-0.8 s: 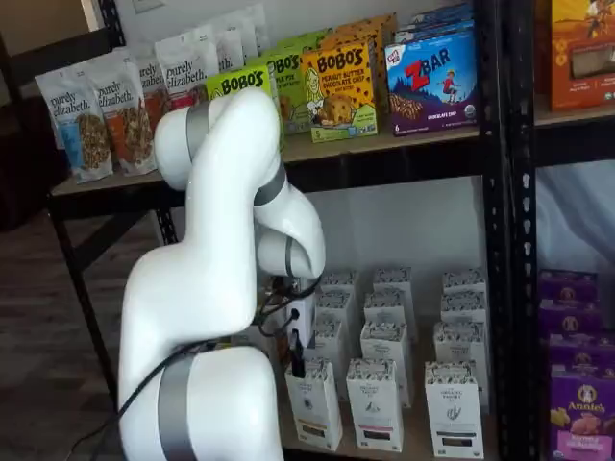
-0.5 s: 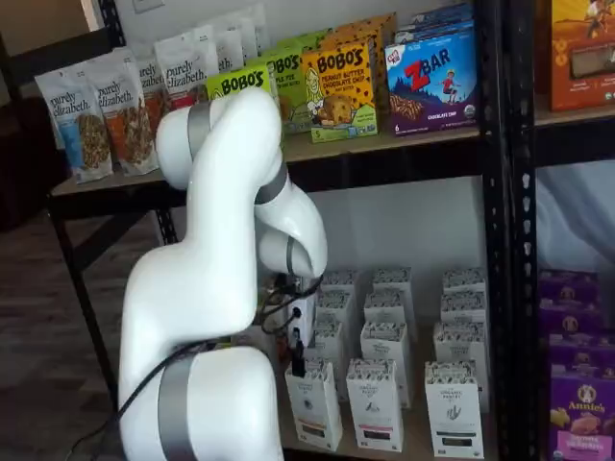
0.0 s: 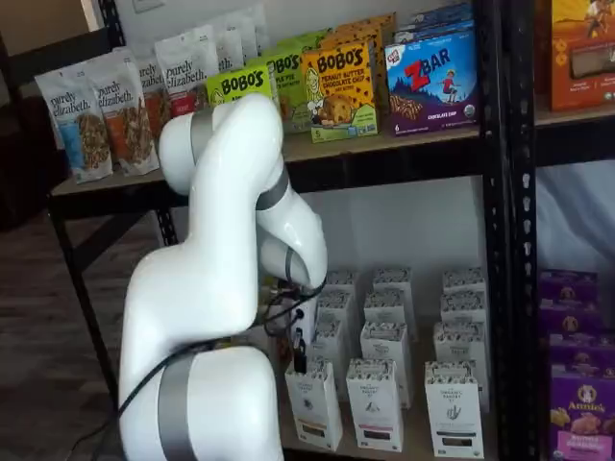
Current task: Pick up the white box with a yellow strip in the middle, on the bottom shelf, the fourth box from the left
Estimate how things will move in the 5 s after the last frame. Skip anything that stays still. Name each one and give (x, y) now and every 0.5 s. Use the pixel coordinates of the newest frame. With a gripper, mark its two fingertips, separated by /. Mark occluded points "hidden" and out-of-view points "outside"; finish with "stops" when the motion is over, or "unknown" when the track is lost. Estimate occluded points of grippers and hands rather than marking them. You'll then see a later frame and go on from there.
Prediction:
white box with yellow strip: (314, 404) (314, 404) (314, 404) (314, 404) (314, 404) (314, 404) (314, 404) (312, 404) (310, 403) (306, 408) (301, 415)
gripper: (301, 362)/(310, 334) (307, 365)/(315, 337) (312, 369)/(320, 342) (312, 377)/(320, 351) (313, 382)/(321, 355) (312, 383)/(319, 359) (312, 383)/(318, 362) (311, 382)/(316, 365) (308, 380)/(313, 365) (304, 382)/(309, 366) (299, 389)/(304, 373)

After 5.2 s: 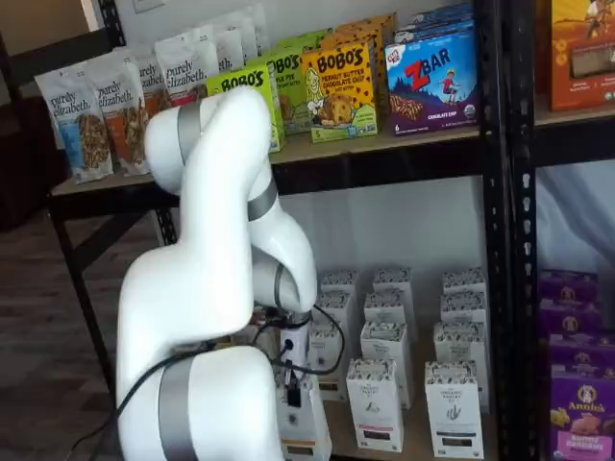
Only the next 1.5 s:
white box with yellow strip: (299, 418) (289, 409) (278, 400) (268, 391)
gripper: (295, 394)/(301, 377) (285, 401)/(291, 383) (272, 391)/(279, 371) (260, 364)/(268, 345)

